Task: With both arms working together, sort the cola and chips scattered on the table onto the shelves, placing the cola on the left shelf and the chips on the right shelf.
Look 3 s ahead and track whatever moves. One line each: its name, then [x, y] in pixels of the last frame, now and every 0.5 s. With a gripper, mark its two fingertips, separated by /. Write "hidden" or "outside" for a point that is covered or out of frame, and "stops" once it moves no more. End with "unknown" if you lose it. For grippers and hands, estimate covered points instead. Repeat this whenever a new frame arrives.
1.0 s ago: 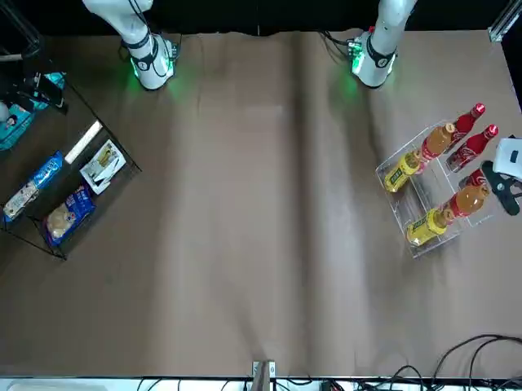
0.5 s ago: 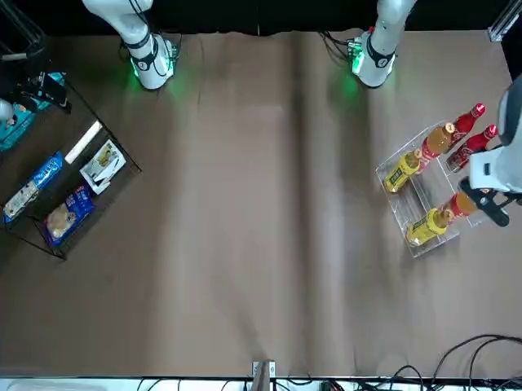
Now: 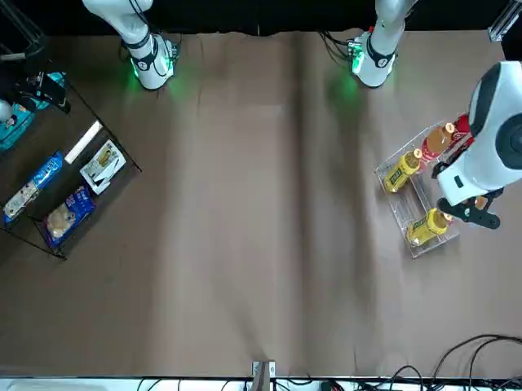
right gripper: [440, 204]/[475, 218] [425, 204]/[461, 212] [410, 205]/[447, 206] [450, 171]/[486, 172] [450, 152]/[486, 156] [449, 155]/[485, 161] [447, 158]/[483, 165]

